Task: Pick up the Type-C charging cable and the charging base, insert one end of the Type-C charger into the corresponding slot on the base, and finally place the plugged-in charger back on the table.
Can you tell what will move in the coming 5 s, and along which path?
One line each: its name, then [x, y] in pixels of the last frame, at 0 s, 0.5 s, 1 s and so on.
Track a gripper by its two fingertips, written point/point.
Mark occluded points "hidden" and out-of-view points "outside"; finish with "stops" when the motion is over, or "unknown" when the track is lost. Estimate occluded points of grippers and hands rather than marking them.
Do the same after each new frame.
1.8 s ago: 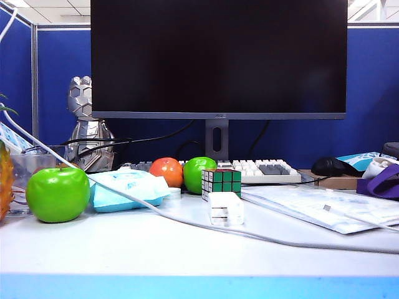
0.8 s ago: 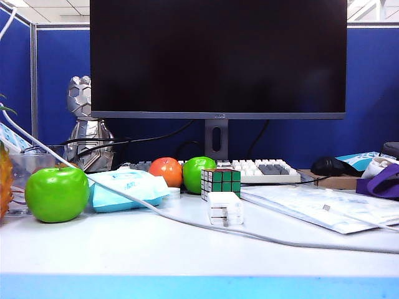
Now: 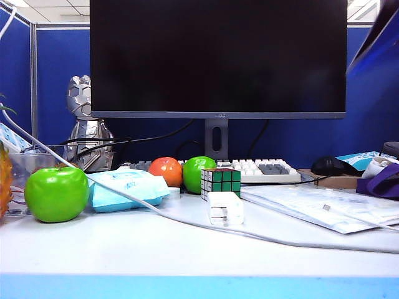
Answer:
white Type-C charging cable: [360, 219] [360, 219] [360, 219] [360, 219] [363, 220] [359, 198] [337, 130] [336, 62] [345, 29] [364, 26] [376, 25]
robot's left gripper: outside outside outside outside outside outside outside outside [163, 36]/[165, 34] [200, 32]/[202, 30] [223, 114]/[225, 112]
robot's right gripper: [356, 76]/[357, 77] [327, 184]/[360, 206] [338, 183]/[369, 204] [336, 204]/[367, 226] [336, 220]/[360, 239] [342, 227]/[345, 229] [270, 113]/[271, 116] [263, 28]/[264, 31] outside outside outside

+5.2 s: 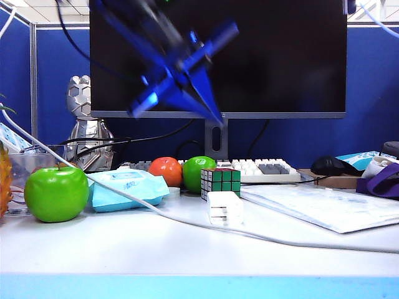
white charger block: [226, 209] [226, 209] [226, 209] [226, 208] [241, 165] [254, 9] hidden hidden hidden hidden hidden
white Type-C charging cable: [378, 22] [382, 14] [383, 14] [384, 13] [384, 13] hidden hidden hidden hidden hidden hidden
robot's left gripper: [232, 138]/[236, 135] [214, 187]/[264, 163] [212, 228]/[267, 213] [225, 228]/[255, 220] [244, 187]/[272, 177] [257, 13]/outside outside outside stops

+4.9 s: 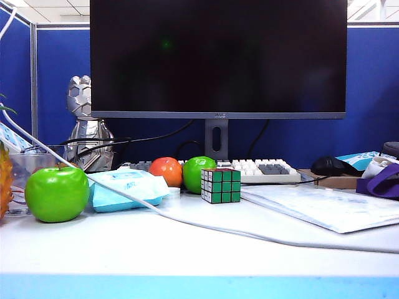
white charger block: hidden hidden hidden hidden hidden hidden hidden hidden [235, 149] [253, 177] [275, 208]
white Type-C charging cable: hidden hidden hidden hidden hidden hidden hidden hidden [329, 132] [340, 163] [353, 199]
robot's left gripper: outside outside outside outside outside outside outside outside [238, 156]/[263, 147] [243, 202]/[268, 200] [256, 173]/[256, 173]

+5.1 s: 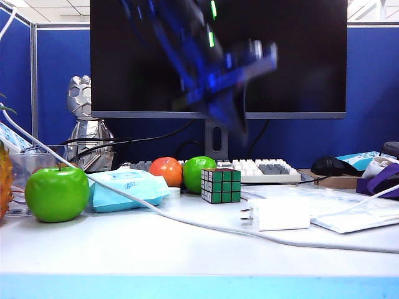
robot's left gripper: [256, 147]/[259, 147] outside outside outside outside outside [14, 91]/[16, 90] outside outside outside outside

